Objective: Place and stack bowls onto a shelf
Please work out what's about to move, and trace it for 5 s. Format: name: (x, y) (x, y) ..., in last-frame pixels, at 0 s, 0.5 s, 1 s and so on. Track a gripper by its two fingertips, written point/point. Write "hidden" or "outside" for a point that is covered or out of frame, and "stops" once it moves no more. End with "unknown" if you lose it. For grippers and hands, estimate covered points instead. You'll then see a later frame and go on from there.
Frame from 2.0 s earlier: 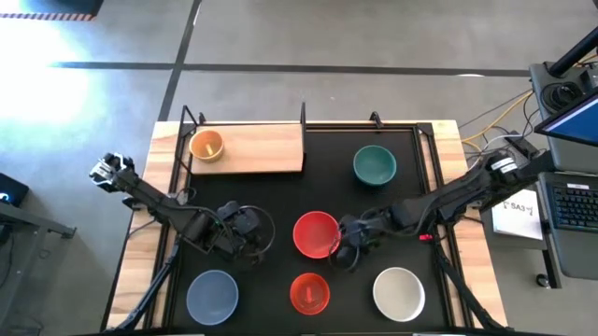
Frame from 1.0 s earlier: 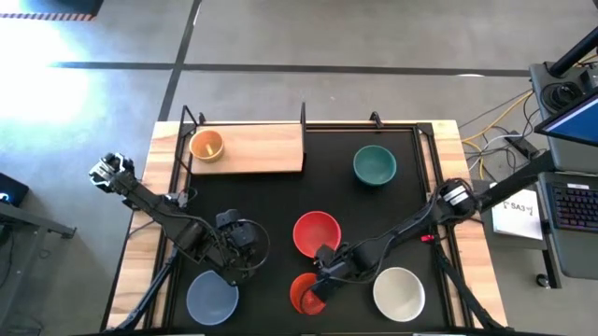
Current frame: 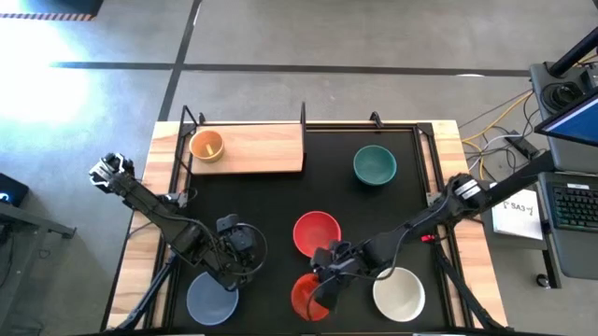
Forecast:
red-orange cup: (312, 297) (306, 224) (303, 194) (301, 193) (302, 178) (301, 173) (298, 171) (295, 169) (293, 176) (286, 185) (262, 178)
left gripper: (249, 281)/(229, 289) (258, 260)/(236, 268) (264, 233)/(244, 243) (275, 223)/(256, 236) (284, 207)/(267, 225) (287, 195)/(273, 215) (290, 184)/(279, 204) (292, 174)/(284, 193) (289, 183)/(286, 189) (283, 194)/(280, 198) (259, 189)/(255, 192)
right gripper: (319, 301)/(324, 305) (315, 235)/(319, 240) (309, 208)/(313, 213) (308, 207)/(311, 212) (304, 192)/(308, 196) (302, 186)/(306, 191) (300, 185)/(304, 189) (298, 183)/(302, 188) (300, 178)/(308, 193) (313, 175)/(327, 199) (331, 182)/(352, 204)

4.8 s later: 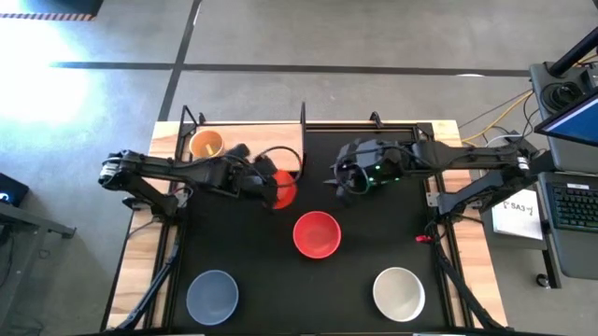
red-orange cup: (278, 189) (237, 161) (215, 144) (211, 137) (212, 138) (213, 138) (215, 138) stops
yellow cup: (206, 146) hidden hidden (208, 146) hidden (216, 145) stops
left gripper: (274, 200)/(270, 203) (237, 172)/(233, 175) (216, 155)/(212, 158) (211, 149)/(207, 152) stops
right gripper: (324, 182)/(346, 204) (342, 181)/(362, 203) (350, 182)/(370, 203) (350, 183)/(372, 205) (350, 185)/(371, 210) stops

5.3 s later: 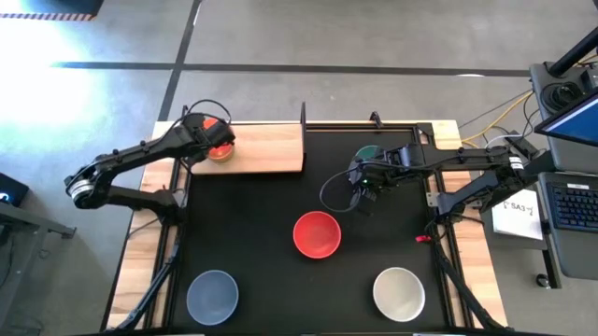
teal bowl: (375, 165) (375, 165) (375, 165) (375, 165) (375, 165) (375, 165) (375, 165) (375, 164) (377, 161) (375, 171) (360, 204)
left gripper: (210, 147)/(206, 150) (211, 147)/(207, 150) (220, 149)/(206, 163) (239, 161)/(227, 179) (258, 172)/(248, 196) (271, 189)/(260, 217) (275, 205)/(258, 235) (276, 207)/(257, 238) (276, 208)/(257, 239) (283, 215)/(263, 249) (295, 231)/(269, 262)
right gripper: (350, 186)/(371, 214) (350, 186)/(371, 214) (350, 186)/(371, 214) (353, 187)/(372, 214) (355, 189)/(374, 214) (361, 184)/(368, 206) (369, 175)/(359, 193) (369, 175)/(361, 190) (368, 177)/(363, 184) (372, 188)/(367, 192) (369, 214)/(366, 219)

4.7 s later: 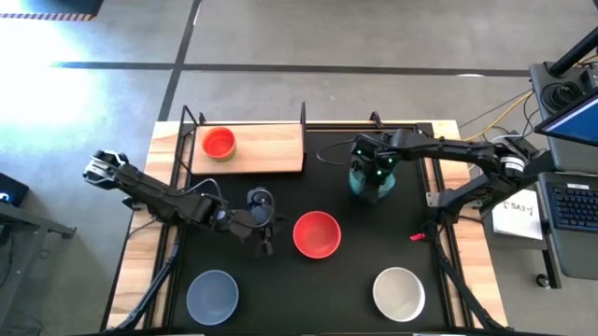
teal bowl: (372, 177) (352, 222) (342, 255) (339, 267) (329, 268) (325, 271) (322, 262) (323, 243) (314, 218) (297, 192) (279, 165)
left gripper: (287, 218)/(265, 254) (301, 239)/(272, 267) (301, 245)/(281, 277) (308, 254)/(284, 282) (315, 264)/(289, 286) (311, 275)/(300, 282) (307, 273)/(302, 277) (309, 257)/(306, 262) (304, 230)/(300, 235) (290, 201)/(287, 205) (276, 171)/(274, 175)
right gripper: (373, 193)/(368, 197) (366, 229)/(364, 234) (360, 259)/(363, 263) (360, 268)/(364, 272) (352, 268)/(357, 272) (348, 269)/(354, 273) (338, 256)/(351, 265) (335, 234)/(355, 245) (338, 215)/(362, 223) (342, 200)/(369, 207) (347, 185)/(376, 190)

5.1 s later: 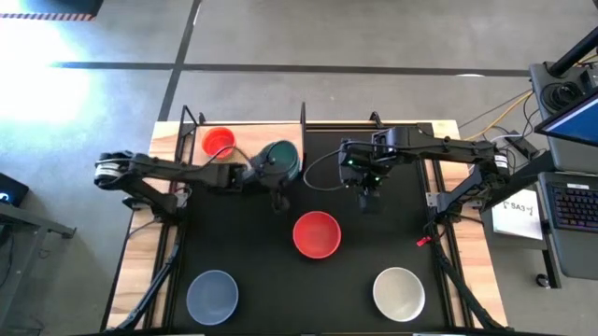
teal bowl: (278, 162) (268, 149) (266, 141) stops
left gripper: (273, 168)/(271, 173) (261, 156)/(260, 161) (258, 150)/(256, 154) (261, 148)/(259, 155) (271, 147)/(256, 161) (290, 175)/(265, 193) (295, 204)/(270, 221) (295, 215)/(271, 233) (294, 227)/(273, 245) (294, 232)/(275, 250) (295, 226)/(282, 250)
right gripper: (346, 185)/(375, 191) (336, 195)/(362, 204) (331, 206)/(354, 217) (330, 211)/(352, 222) (327, 216)/(348, 227) (327, 226)/(346, 236) (329, 230)/(345, 239) (331, 232)/(343, 239) stops

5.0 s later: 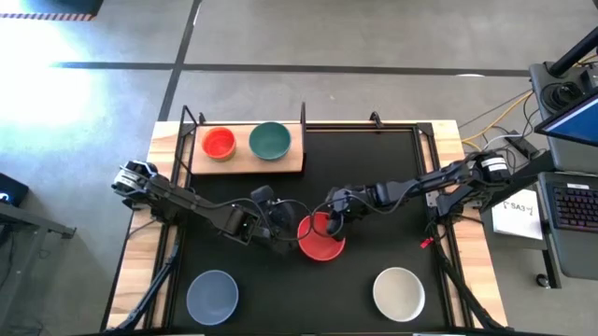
red bowl: (321, 236) (320, 199) (319, 174) (310, 172) (305, 185) (305, 189) (294, 184) (283, 179) (276, 170) (275, 156) (273, 143)
left gripper: (295, 226)/(282, 250) (305, 207)/(297, 233) (288, 173)/(306, 201) (286, 163)/(306, 189) (287, 161)/(306, 186) (292, 168)/(303, 183) (285, 173)/(290, 184) (278, 177)/(278, 184) (273, 174)/(270, 179) (272, 160)/(268, 164) (271, 145)/(267, 149)
right gripper: (335, 233)/(339, 237) (326, 205)/(331, 209) (325, 177)/(329, 182) (318, 174)/(321, 178) (312, 182)/(316, 187) (312, 185)/(316, 190) (324, 193)/(334, 205) (336, 201)/(352, 219) (346, 214)/(366, 234) (355, 233)/(374, 250) (364, 252)/(383, 266)

